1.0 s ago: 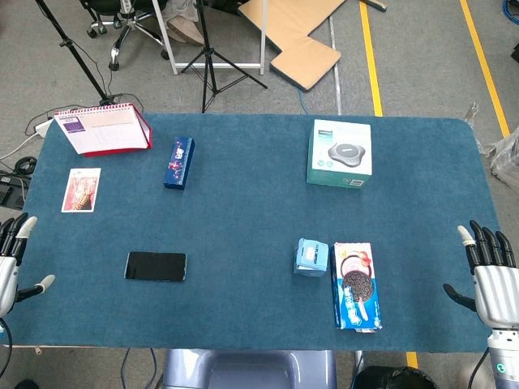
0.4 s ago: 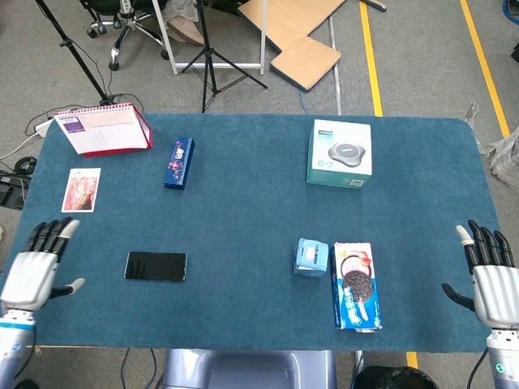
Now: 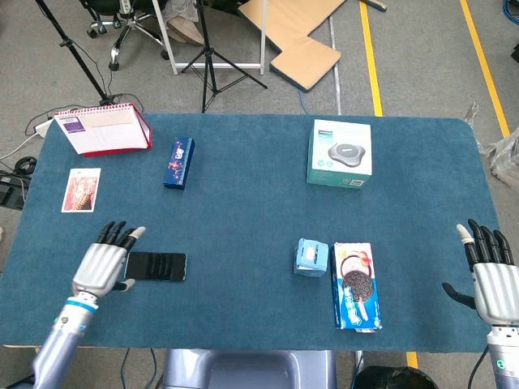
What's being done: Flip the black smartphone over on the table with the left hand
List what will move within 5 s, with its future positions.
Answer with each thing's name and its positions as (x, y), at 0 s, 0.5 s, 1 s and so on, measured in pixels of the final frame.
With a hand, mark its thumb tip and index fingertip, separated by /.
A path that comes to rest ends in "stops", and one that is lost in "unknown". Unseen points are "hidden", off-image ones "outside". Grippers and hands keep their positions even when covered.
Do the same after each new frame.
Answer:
black smartphone with light blue back: (156, 267) (156, 267) (156, 267) (156, 267) (155, 267) (160, 266) (180, 257) (200, 251) (200, 257) (189, 261) (176, 266)
left robot hand: (133, 281)/(144, 229) (175, 290)/(189, 242) (176, 285)/(188, 242) (176, 285)/(185, 245) (176, 285)/(183, 249) (178, 284)/(186, 250) (196, 275)/(200, 240) (204, 267)/(200, 231) (195, 266)/(194, 230) (190, 270)/(187, 224) (177, 270)/(171, 218)

